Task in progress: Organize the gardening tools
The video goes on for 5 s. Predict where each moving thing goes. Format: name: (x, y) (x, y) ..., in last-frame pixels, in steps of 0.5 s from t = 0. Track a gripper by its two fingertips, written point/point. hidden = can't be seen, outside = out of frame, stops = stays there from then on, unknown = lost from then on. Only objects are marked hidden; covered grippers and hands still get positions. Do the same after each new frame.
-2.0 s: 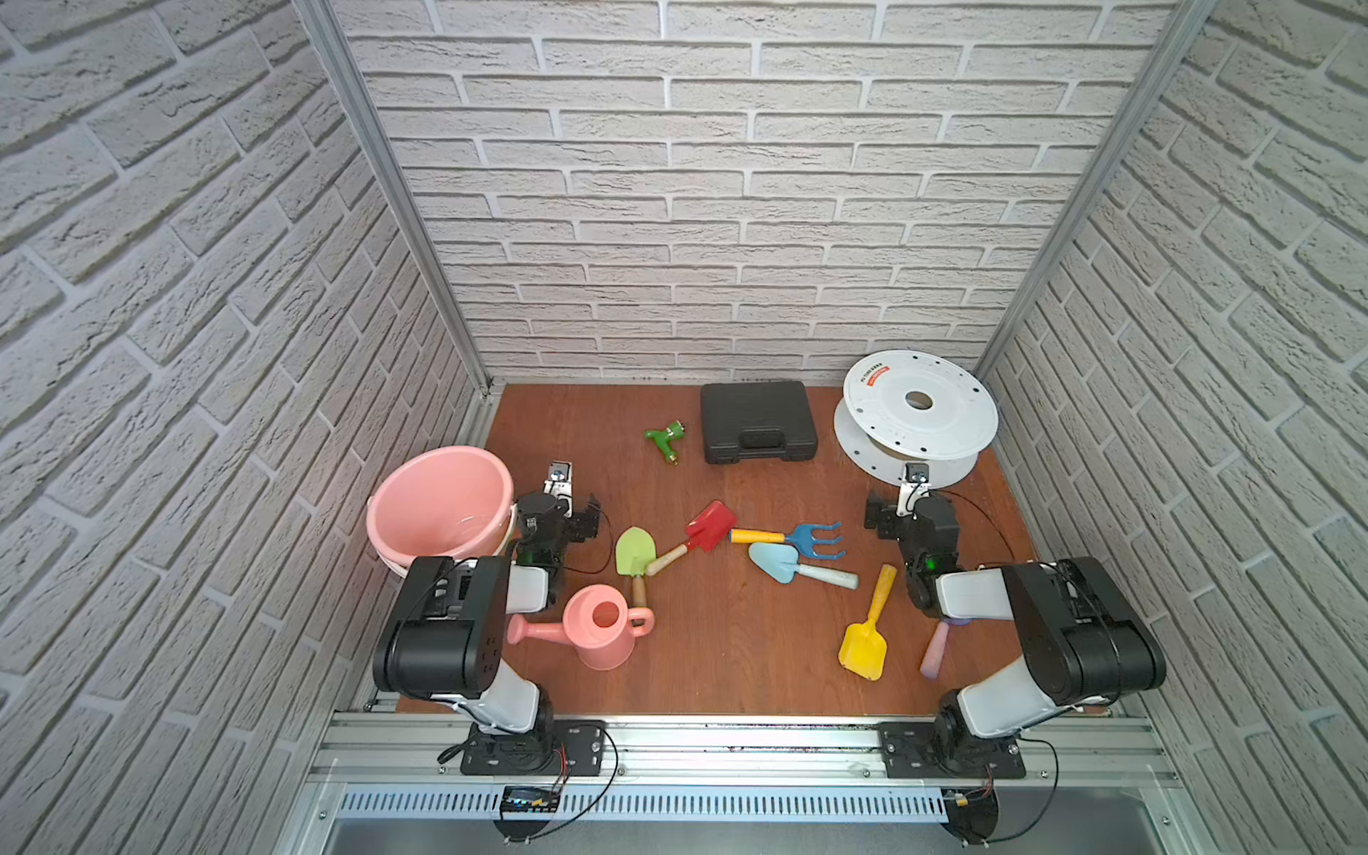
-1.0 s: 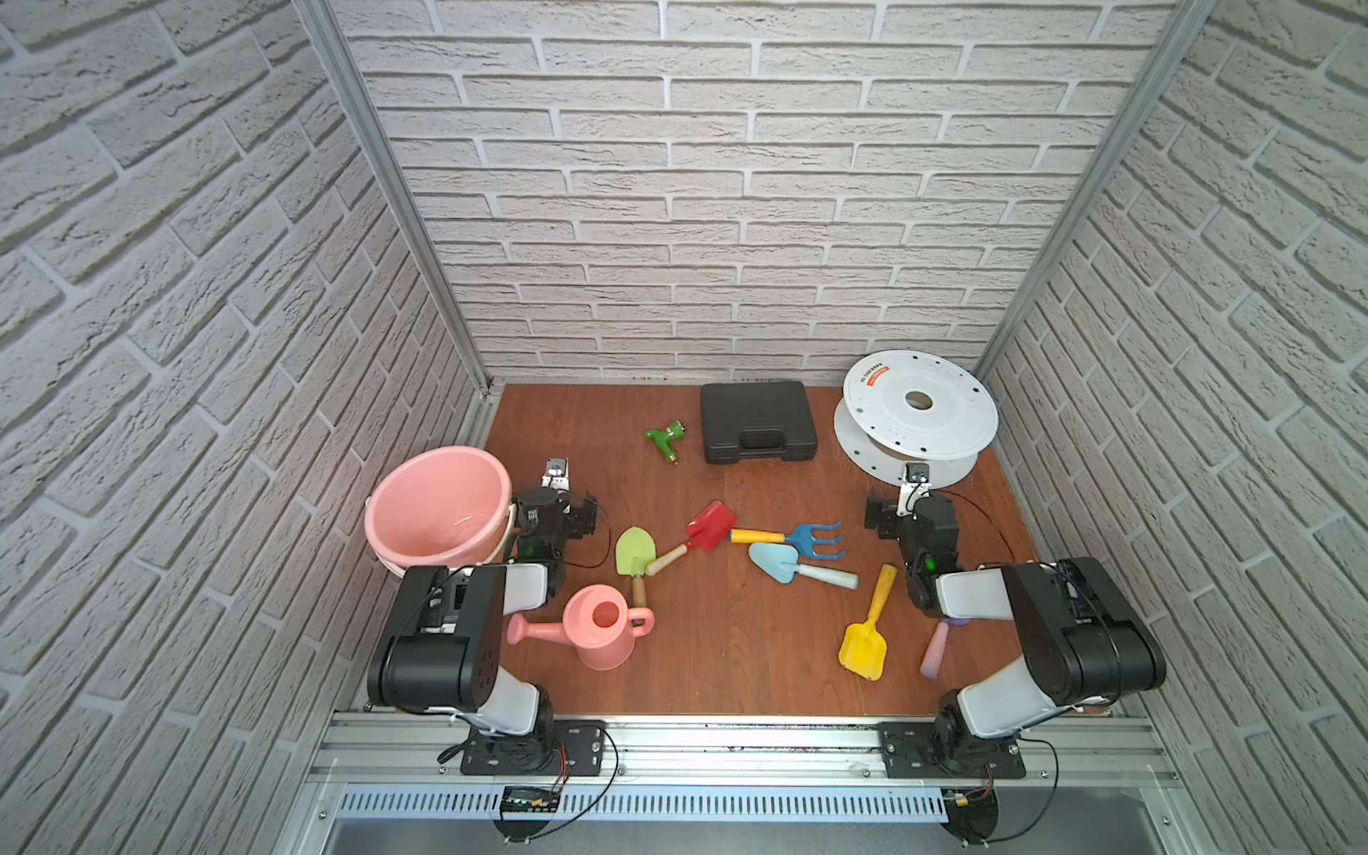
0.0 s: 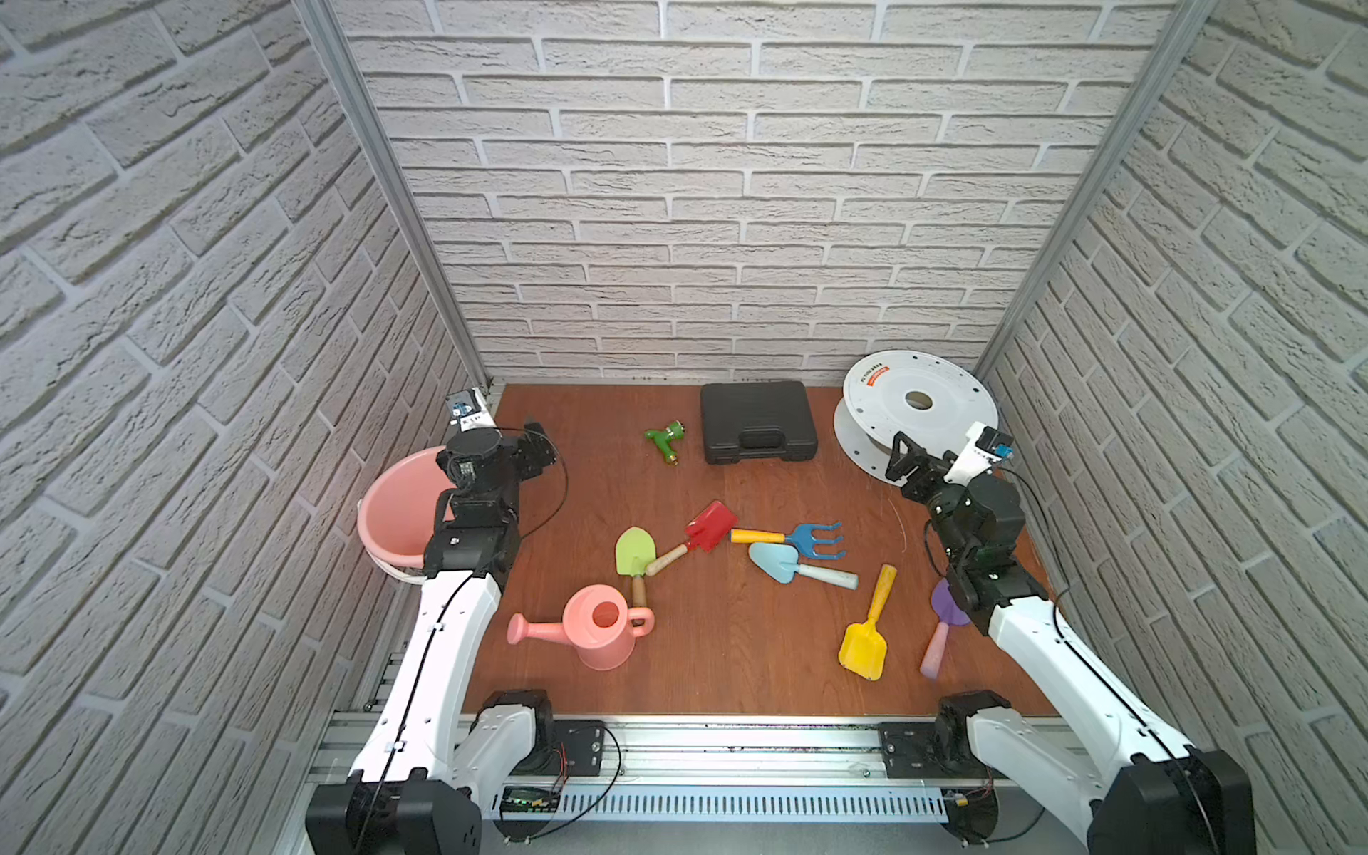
pink bucket: (436, 515) (436, 515) (436, 515) (445, 511) (487, 488) (563, 451) (609, 443) (648, 445) stops
robot's left gripper: (473, 439)/(533, 420) (463, 479)/(512, 461) (471, 488)/(509, 474) (487, 493)/(520, 484) (541, 471)/(550, 470) (636, 434)/(644, 435) (671, 434)/(680, 435) (702, 436)/(710, 438) (691, 438)/(713, 444) (638, 439)/(695, 448) (558, 493)/(622, 486)
robot's right gripper: (896, 435)/(942, 453) (832, 468)/(871, 477) (826, 473)/(866, 480) (825, 473)/(865, 480) (823, 475)/(863, 481) (817, 479)/(858, 486) (816, 480)/(856, 487) (815, 480)/(856, 487) (815, 480)/(856, 487) (791, 491)/(833, 490) (686, 583)/(710, 536)

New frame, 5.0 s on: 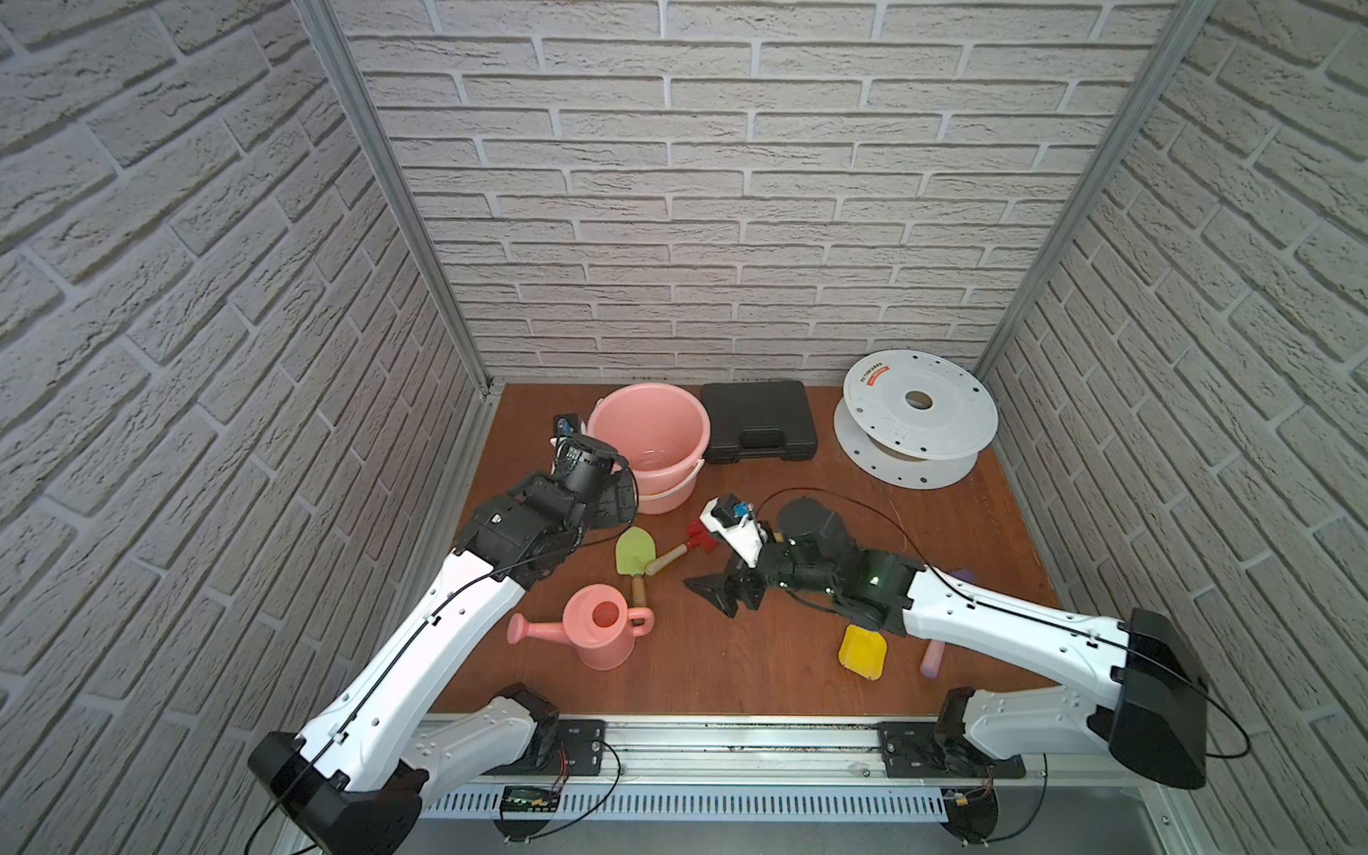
pink watering can: (590, 626) (590, 626) (590, 609) (530, 517) (532, 485) (560, 487) (558, 477) (563, 475) stops
robot's left gripper: (558, 493)/(622, 486) (529, 512)/(592, 499) (520, 514)/(585, 501) (453, 499)/(530, 483) (441, 516)/(520, 502) (444, 524)/(522, 511) (450, 526)/(527, 513) (458, 525)/(534, 514) (463, 526)/(538, 516) (465, 526)/(540, 516) (492, 514)/(562, 506)
robot's right gripper: (685, 583)/(710, 536) (634, 634)/(642, 599) (627, 620)/(630, 609) (558, 547)/(567, 540) (542, 523)/(553, 519) (564, 524)/(575, 521) (561, 515)/(580, 512) (549, 515)/(564, 512) (544, 506)/(564, 502) (551, 549)/(594, 529) (598, 538)/(652, 508)

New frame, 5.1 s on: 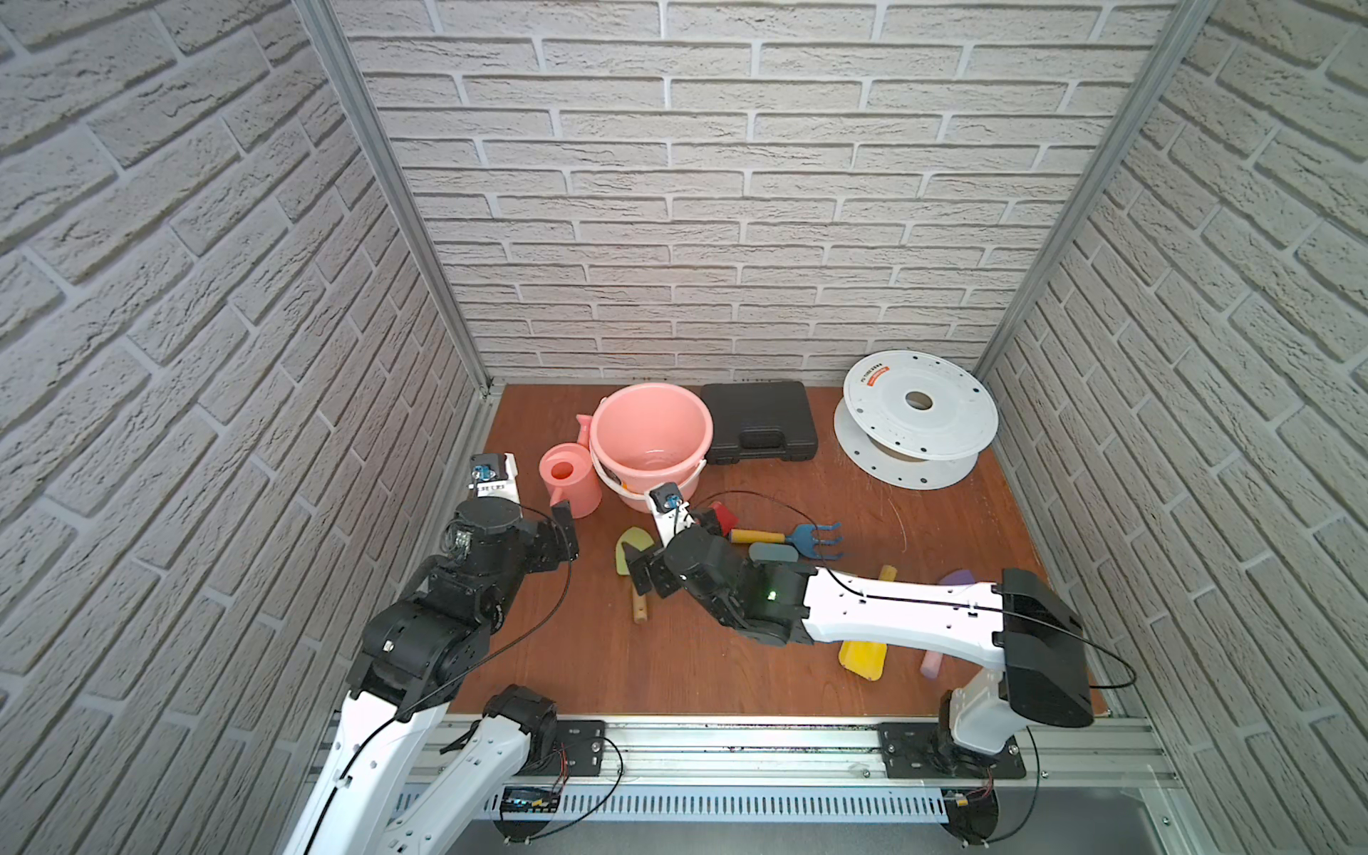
robot's left gripper: (499, 512)/(568, 504) (525, 519)/(574, 507) (547, 509)/(573, 503) (544, 496)/(564, 494) (548, 491)/(558, 491) (548, 483)/(557, 484) (518, 473)/(573, 469) (555, 497)/(614, 487) (565, 540)/(623, 529) (547, 552)/(604, 536) (551, 548)/(607, 533)
robot's right gripper: (625, 542)/(679, 512) (727, 551)/(778, 529) (745, 543)/(796, 523) (746, 545)/(797, 524) (747, 546)/(798, 525) (744, 548)/(795, 528) (744, 549)/(795, 530) (759, 540)/(808, 529) (691, 554)/(739, 542) (646, 547)/(695, 547) (682, 570)/(718, 568)

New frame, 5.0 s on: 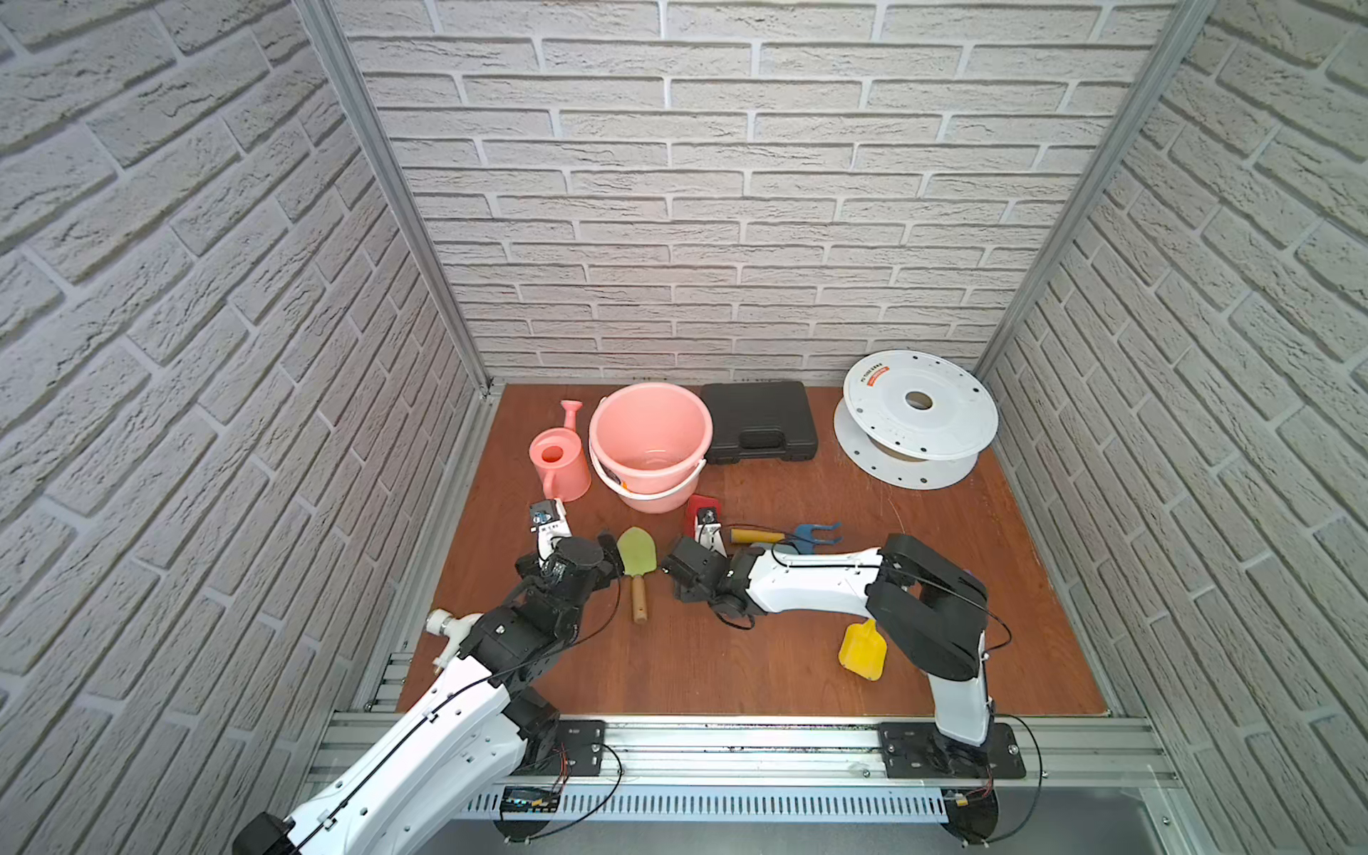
red shovel with wooden handle: (699, 537) (703, 537) (727, 502) (733, 499) (729, 495) (721, 498) (717, 496) (712, 494) (663, 428) (637, 395) (646, 410)
robot's left gripper: (551, 548)/(607, 533) (554, 552)/(611, 537) (595, 526)/(646, 519) (636, 494)/(677, 493) (681, 497)/(706, 501) (676, 483)/(696, 487) (686, 477)/(695, 478) (690, 464)/(692, 465) (633, 382)/(635, 383) (615, 363)/(618, 363) (638, 379)/(640, 380)
robot's right gripper: (682, 570)/(718, 568) (707, 574)/(718, 572) (731, 545)/(743, 542) (743, 543)/(754, 539) (737, 543)/(748, 538) (732, 547)/(742, 540) (729, 551)/(739, 544) (719, 554)/(752, 532) (719, 551)/(767, 522) (716, 556)/(764, 527) (712, 564)/(759, 534)

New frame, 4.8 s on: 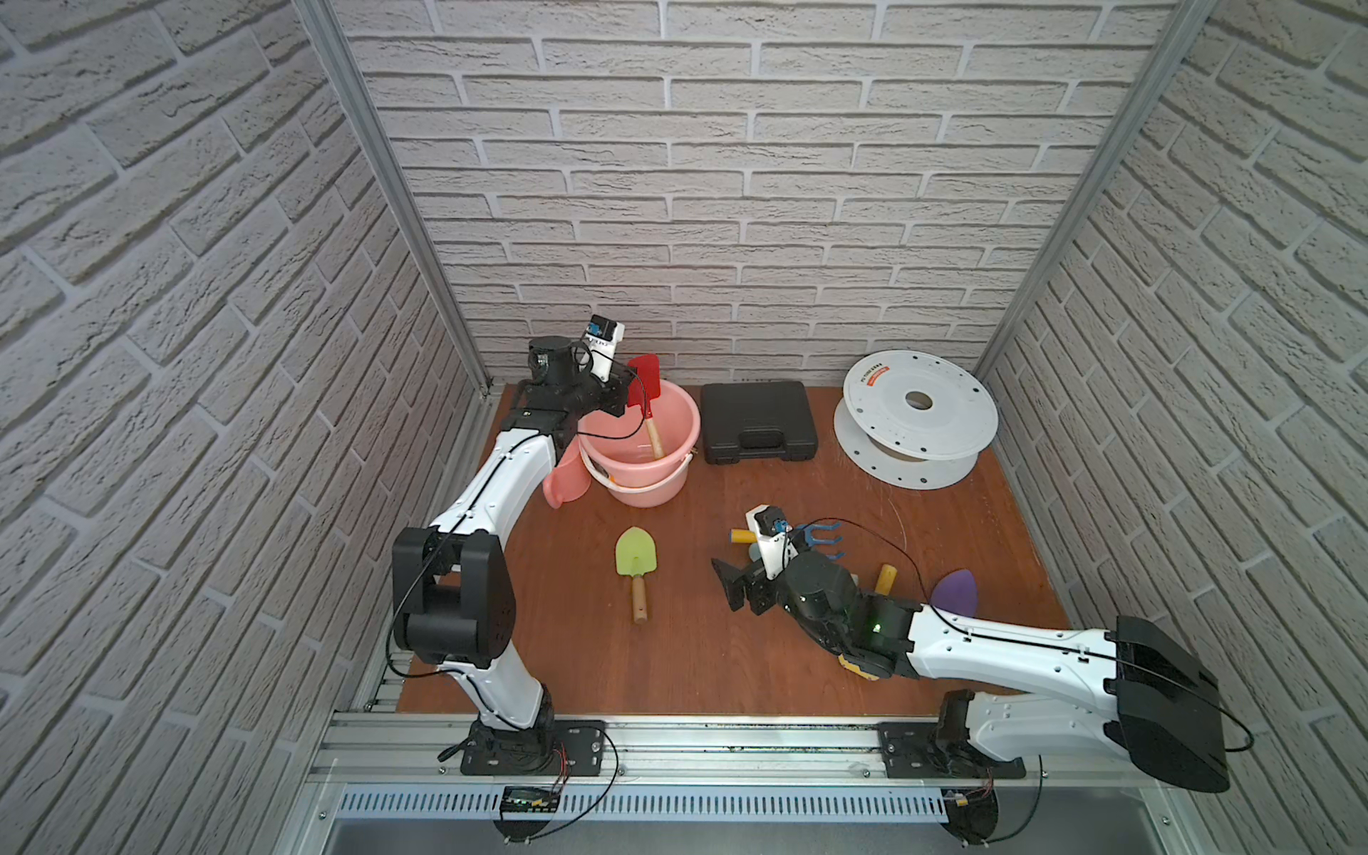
red shovel with wooden handle: (650, 402) (640, 422) (631, 440) (631, 440) (631, 440) (631, 440) (631, 440) (631, 440) (631, 440) (631, 440) hidden
green trowel with wooden handle: (637, 566) (637, 566) (637, 566) (637, 566) (637, 566) (641, 562) (661, 549) (678, 537) (688, 526) (697, 512) (684, 451)
robot's left gripper: (633, 369)/(635, 370) (621, 373)/(656, 385) (565, 378)/(616, 376) (578, 482)/(632, 471) (525, 530)/(583, 510) (526, 535)/(583, 515) (554, 532)/(608, 517) (627, 516)/(654, 513) (661, 513)/(671, 512) (678, 494)/(680, 494) (671, 433)/(673, 433)
robot's right gripper: (713, 561)/(761, 532) (712, 564)/(759, 535) (711, 556)/(761, 530) (653, 590)/(693, 564) (629, 618)/(654, 601) (633, 598)/(646, 591) (677, 601)/(689, 593) (702, 580)/(714, 571) (708, 571)/(721, 561) (711, 565)/(724, 556) (706, 569)/(759, 537)

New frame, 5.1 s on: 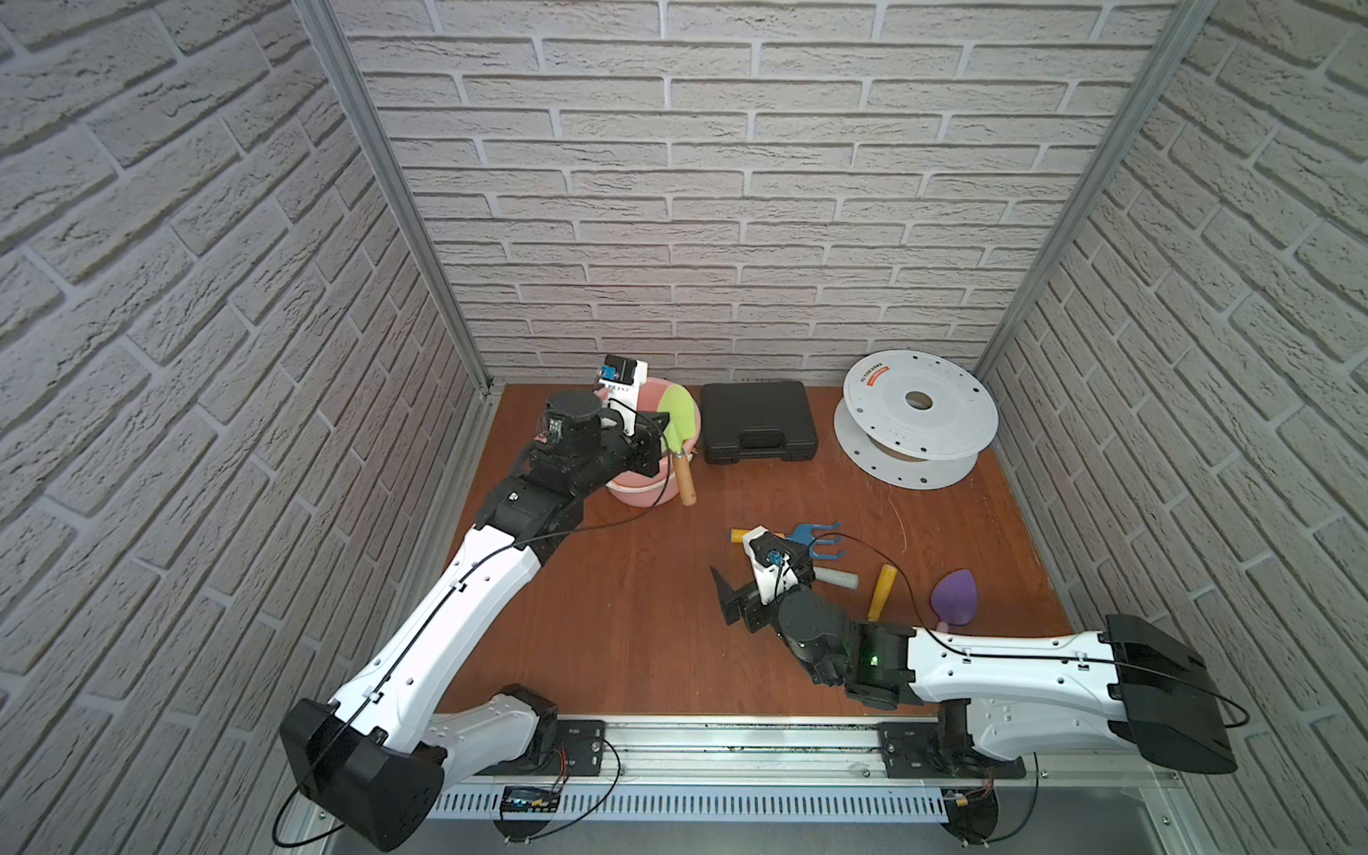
green trowel with wooden handle: (680, 436) (658, 395) (653, 421) (648, 439) (642, 441) stops
light blue trowel: (795, 566) (795, 566) (795, 566) (795, 566) (795, 566) (795, 566) (793, 567) (791, 568) (785, 566) (766, 551) (747, 536)
robot's left gripper: (664, 416)/(665, 416) (641, 359)/(642, 360) (651, 393)/(653, 394) (609, 380)/(653, 391) (671, 442)/(721, 458) (670, 514)/(721, 532) (661, 514)/(713, 530) (660, 513)/(712, 529) (654, 516)/(706, 529) (661, 521)/(706, 529) (702, 523)/(726, 530)
robot's right gripper: (712, 569)/(766, 538) (718, 563)/(772, 533) (718, 561)/(772, 532) (727, 556)/(783, 530) (747, 535)/(803, 519) (789, 542)/(842, 535) (796, 567)/(846, 563) (786, 596)/(823, 589) (791, 607)/(803, 603) (772, 592)/(784, 586) (744, 572)/(756, 564)

